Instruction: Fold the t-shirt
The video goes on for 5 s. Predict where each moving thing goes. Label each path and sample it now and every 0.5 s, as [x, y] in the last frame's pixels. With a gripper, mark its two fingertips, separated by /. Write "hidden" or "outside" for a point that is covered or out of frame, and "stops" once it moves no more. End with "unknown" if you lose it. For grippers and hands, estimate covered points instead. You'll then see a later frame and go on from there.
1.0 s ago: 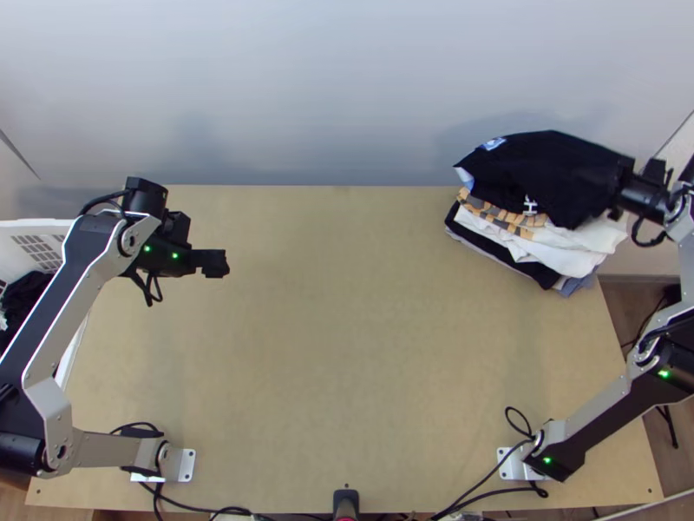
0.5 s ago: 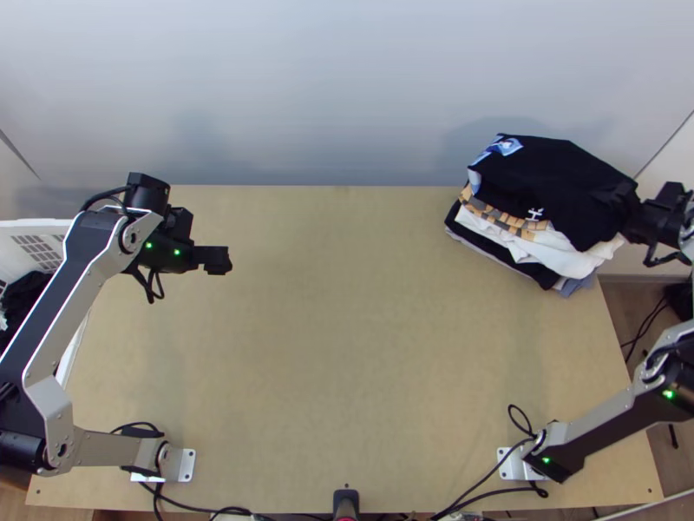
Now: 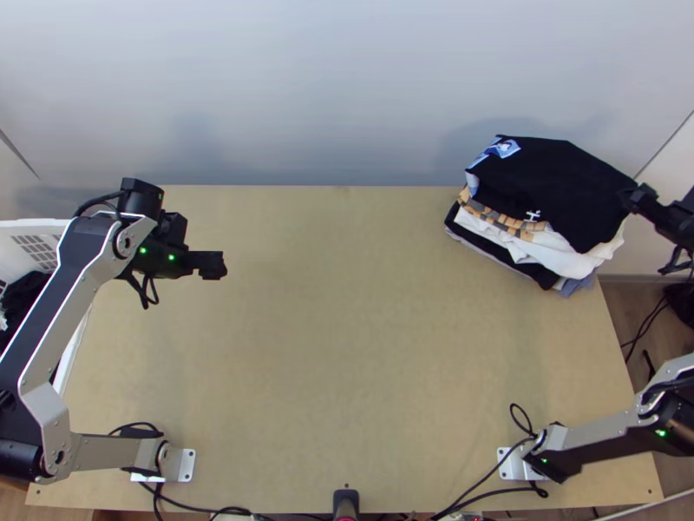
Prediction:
black t-shirt with blue print: [555, 189] [555, 189] [552, 195] [551, 198] [550, 200] [548, 202] [550, 201] [557, 198] [563, 205] [559, 204] [556, 202]
robot's left gripper: [190, 274]/[227, 274] [186, 263]/[222, 260] [174, 266]/[211, 261] [177, 275]/[213, 270] [171, 272]/[208, 267] [164, 271]/[202, 266] [166, 279]/[203, 272] [164, 277]/[201, 271] [162, 278]/[200, 271] [158, 270]/[196, 263] [153, 268]/[192, 261]
robot's right gripper: [618, 188]/[647, 209] [600, 135]/[647, 142] [540, 180]/[582, 182] [530, 199]/[570, 202] [593, 111]/[643, 122] [507, 111]/[549, 116] [481, 162]/[517, 165] [544, 132]/[585, 141] [579, 175]/[616, 190] [581, 139]/[621, 154] [601, 77]/[651, 91]

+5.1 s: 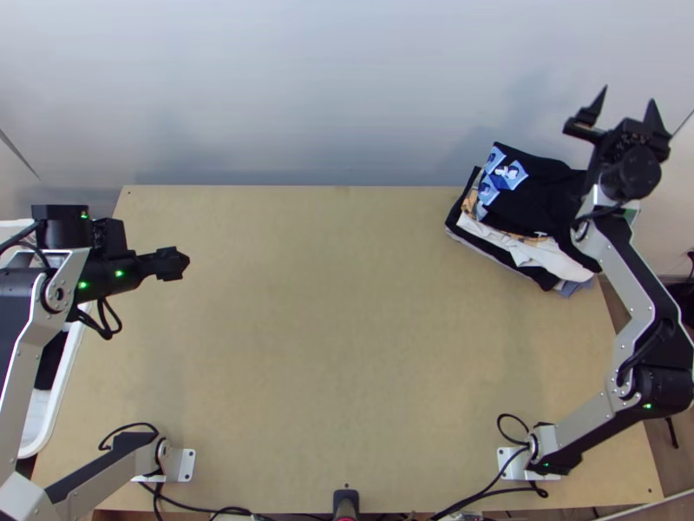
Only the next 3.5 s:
robot's left gripper: [151, 268]/[190, 261] [147, 268]/[186, 261] [142, 270]/[181, 263] [111, 237]/[155, 235] [24, 251]/[78, 238] [1, 304]/[58, 285] [67, 325]/[111, 310] [96, 325]/[135, 313]
robot's right gripper: [602, 86]/[652, 100] [530, 142]/[573, 148] [501, 153]/[540, 156] [575, 91]/[636, 99] [673, 222]/outside [636, 295]/outside [552, 293]/[602, 298] [520, 306]/[561, 312]

